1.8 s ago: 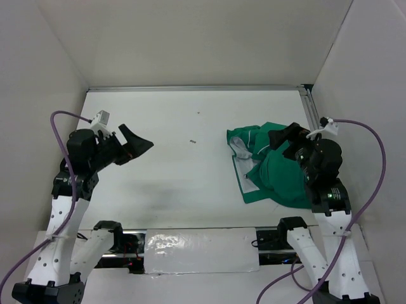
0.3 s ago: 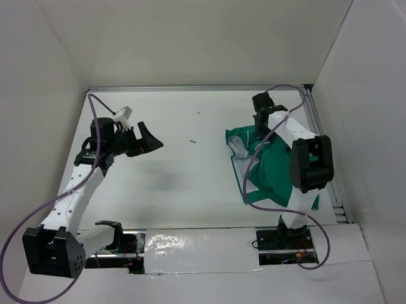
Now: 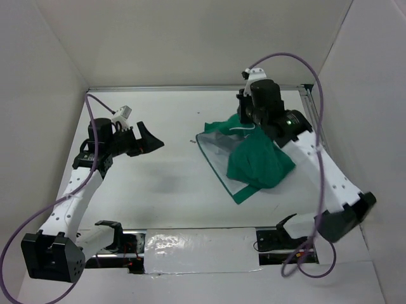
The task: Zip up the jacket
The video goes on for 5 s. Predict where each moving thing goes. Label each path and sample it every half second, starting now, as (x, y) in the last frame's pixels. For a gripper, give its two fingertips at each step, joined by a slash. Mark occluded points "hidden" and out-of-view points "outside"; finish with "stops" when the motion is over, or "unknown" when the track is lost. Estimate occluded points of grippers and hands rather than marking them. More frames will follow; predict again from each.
green jacket: (247, 156) (228, 161) (213, 165) (213, 164) (213, 165) (215, 159) (211, 141) (211, 147) (213, 155) (213, 154) (213, 146)
robot's left gripper: (149, 145)/(163, 142) (147, 143)/(161, 142) (154, 155)/(168, 150) (164, 163)/(180, 171) (172, 162)/(184, 171) (181, 152)/(181, 152) (173, 129)/(173, 129) (172, 113)/(172, 113) (175, 129)/(192, 121) (156, 167)/(175, 158) (181, 170)/(187, 168)
robot's right gripper: (240, 110)/(241, 110) (233, 88)/(233, 87) (229, 125)/(247, 127) (229, 145)/(247, 134) (220, 138)/(235, 129) (227, 133)/(227, 133) (255, 112)/(255, 112) (254, 101)/(254, 101) (226, 121)/(244, 125) (221, 170)/(240, 173) (229, 168)/(248, 175)

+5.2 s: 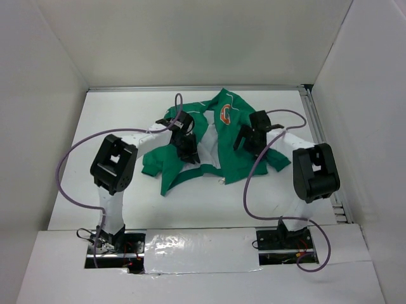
robot's left gripper: (194, 163)/(199, 161) (182, 162)/(200, 159) (156, 188)/(174, 180) (153, 185)/(170, 175) (152, 183)/(169, 173) (150, 187)/(167, 177) (155, 187)/(172, 178) (195, 180)/(209, 180) (209, 171)/(217, 173) (214, 177)/(214, 177) (218, 186)/(218, 186)
robot's right gripper: (235, 150)/(252, 158) (225, 158)/(245, 159) (226, 178)/(242, 178) (225, 177)/(241, 178) (226, 174)/(239, 175) (231, 174)/(232, 174) (221, 171)/(221, 171) (216, 165)/(216, 165) (215, 165)/(215, 165) (215, 164)/(215, 164) (210, 169)/(210, 169)

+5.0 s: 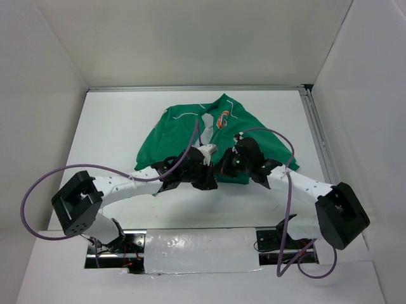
green jacket: (213, 144) (213, 145) (213, 145) (214, 146) (215, 146) (215, 146) (215, 147) (213, 148) (211, 148) (214, 140) (212, 133)
robot's left gripper: (218, 187)/(218, 187) (213, 198)/(224, 203) (194, 172)/(208, 172) (211, 167)/(219, 165) (219, 162)/(219, 162) (221, 162)/(221, 162) (221, 161)/(222, 162) (166, 168)/(183, 162) (144, 184)/(161, 172) (156, 180)/(172, 172) (183, 177)/(200, 176)
robot's right gripper: (211, 170)/(211, 170) (213, 164)/(213, 164) (217, 168)/(217, 168) (218, 172)/(218, 172) (217, 173)/(217, 173) (215, 175)/(217, 175) (216, 173)/(216, 173) (229, 165)/(229, 165) (238, 164)/(238, 164) (243, 148)/(243, 148) (246, 138)/(246, 138)

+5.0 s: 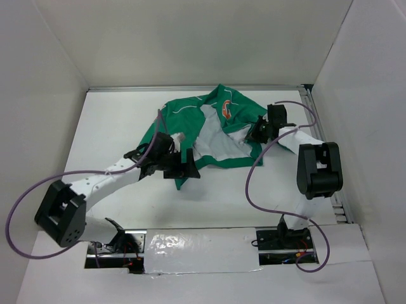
green jacket: (212, 132) (211, 132) (211, 132) (210, 133) (210, 133) (210, 133) (210, 133) (212, 134) (219, 139) (220, 147) (220, 147)
robot's left gripper: (182, 176)/(199, 175) (159, 186)/(176, 180) (166, 179)/(181, 176) (174, 180)/(183, 179) (175, 188)/(185, 187) (172, 191)/(182, 188) (183, 189)/(183, 189) (186, 185)/(186, 185) (203, 152)/(203, 152) (213, 153)/(213, 153) (214, 150)/(214, 150)
robot's right gripper: (246, 138)/(246, 138) (246, 138)/(246, 138) (246, 142)/(246, 142) (246, 143)/(246, 143) (246, 143)/(246, 143) (245, 143)/(245, 143) (245, 143)/(245, 143) (241, 148)/(241, 148) (226, 151)/(226, 151) (220, 159)/(220, 159) (218, 158)/(218, 158)

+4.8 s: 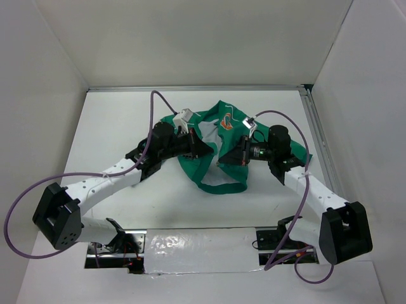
robot's left gripper: (213, 149)/(213, 149) (214, 150)/(214, 150) (213, 151)/(213, 151) (212, 151)/(212, 151) (212, 152)/(212, 152) (213, 155)/(213, 155) (213, 158)/(213, 158) (213, 158)/(213, 158) (213, 158)/(213, 158) (215, 159)/(215, 159) (217, 158)/(217, 158)

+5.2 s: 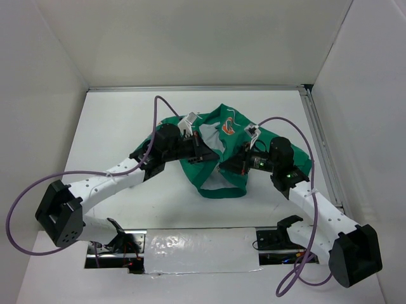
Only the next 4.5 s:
robot's left gripper: (219, 156)/(219, 156) (220, 154)/(220, 154) (217, 124)/(217, 124) (218, 127)/(218, 127) stops
robot's right gripper: (219, 165)/(219, 165) (221, 161)/(221, 161) (229, 140)/(229, 140) (228, 131)/(228, 131) (227, 132)/(227, 132) (227, 132)/(227, 132) (227, 133)/(227, 133) (227, 133)/(227, 133) (227, 131)/(227, 131) (226, 130)/(226, 130)

